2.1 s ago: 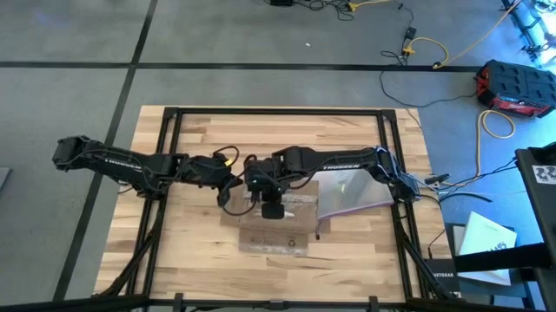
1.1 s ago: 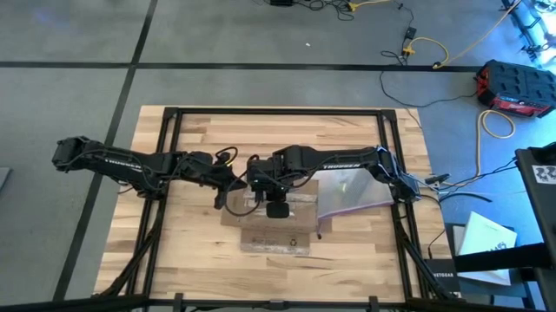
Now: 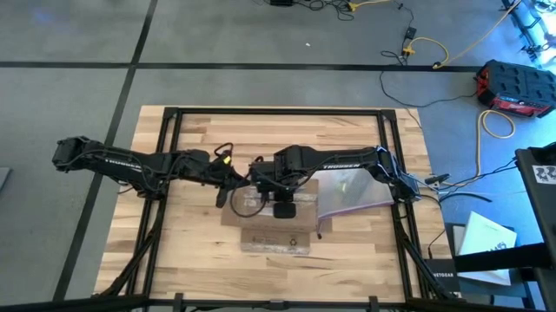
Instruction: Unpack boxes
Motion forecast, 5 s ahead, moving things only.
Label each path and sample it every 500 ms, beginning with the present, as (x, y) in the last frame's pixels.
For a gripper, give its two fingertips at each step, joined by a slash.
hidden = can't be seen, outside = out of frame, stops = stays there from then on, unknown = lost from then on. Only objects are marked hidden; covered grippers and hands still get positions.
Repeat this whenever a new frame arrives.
robot's right gripper: (281, 197)/(281, 194) (283, 197)/(283, 193) (287, 197)/(287, 194) (289, 199)/(289, 195) (289, 199)/(289, 196) (290, 199)/(290, 196) (291, 199)/(291, 196) (291, 199)/(291, 196) (292, 199)/(292, 195) (298, 198)/(298, 195) (301, 198)/(301, 195)

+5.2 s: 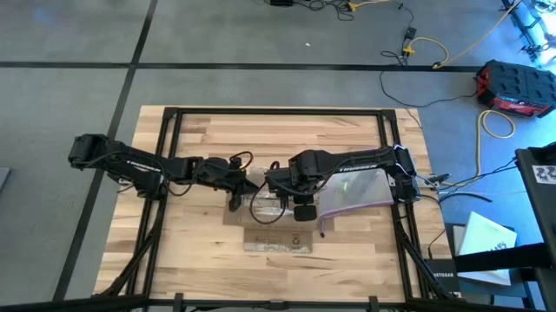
brown cardboard box: (280, 205) (280, 205) (280, 205) (280, 204) (280, 203) (280, 201) (277, 199) (275, 198) (275, 198) (271, 200) (267, 195)
clear plastic bag with purple zip strip: (349, 184) (348, 184) (347, 184) (347, 183) (346, 183) (345, 181) (344, 181) (344, 180) (343, 179) (342, 174) (338, 166)
robot's left gripper: (259, 189)/(259, 189) (259, 189)/(259, 189) (259, 189)/(259, 189) (259, 186)/(259, 186) (259, 183)/(259, 183) (259, 182)/(259, 182) (267, 174)/(267, 174) (258, 136)/(258, 136) (250, 150)/(250, 150) (249, 189)/(249, 189) (241, 200)/(241, 200)
robot's right gripper: (301, 198)/(301, 195) (301, 199)/(301, 196) (311, 201)/(311, 197) (322, 201)/(322, 198) (333, 201)/(333, 198) (344, 201)/(344, 198) (336, 201)/(337, 198) (318, 193)/(319, 190) (314, 234)/(314, 231) (313, 224)/(313, 221) (307, 198)/(308, 195)

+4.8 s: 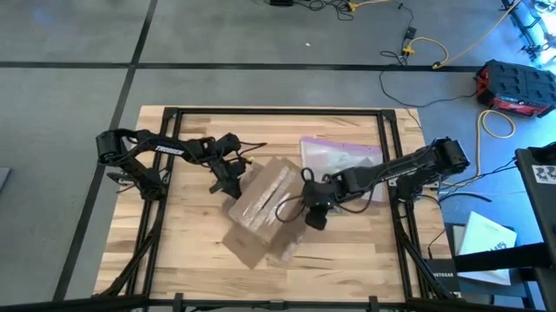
brown cardboard box: (268, 201) (267, 186) (270, 184) (271, 183) (273, 183) (276, 182) (280, 182) stops
clear plastic bag with purple zip strip: (341, 170) (334, 161) stops
robot's left gripper: (243, 199)/(243, 199) (240, 200)/(240, 200) (245, 197)/(245, 197) (247, 185)/(247, 185) (254, 144)/(254, 144) (259, 153)/(259, 153) (252, 155)/(252, 155) (242, 165)/(242, 165) (250, 143)/(250, 143) (249, 139)/(249, 139) (260, 161)/(260, 161)
robot's right gripper: (310, 208)/(311, 205) (300, 182)/(302, 180) (318, 175)/(320, 173) (311, 217)/(312, 214) (305, 232)/(306, 229) (311, 225)/(312, 222) (321, 218)/(323, 215) (329, 208)/(331, 205) (336, 218)/(337, 215) (311, 207)/(314, 206) (302, 190)/(305, 188)

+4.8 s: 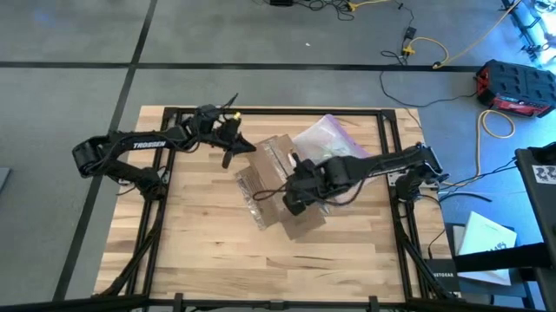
robot's left gripper: (256, 150)/(256, 150) (264, 174)/(264, 174) (275, 173)/(275, 173) stops
robot's right gripper: (305, 194)/(308, 193) (299, 187)/(302, 186) (301, 187)/(304, 185) (300, 194)/(303, 193) (306, 201)/(309, 199) (313, 210)/(315, 208) (315, 212)/(318, 209) (315, 211)/(314, 207) (320, 211)/(320, 208) (325, 204)/(324, 201) (321, 205)/(319, 202)

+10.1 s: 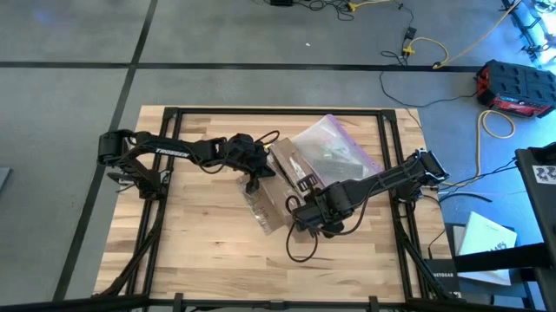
robot's right gripper: (312, 205)/(310, 202) (313, 205)/(311, 202) (312, 206)/(311, 203) (315, 203)/(314, 200) (317, 201)/(316, 198) (321, 198)/(319, 195) (322, 196)/(321, 194) (324, 194)/(322, 192) (324, 193)/(322, 190) (326, 189)/(323, 187) (327, 187)/(325, 184)

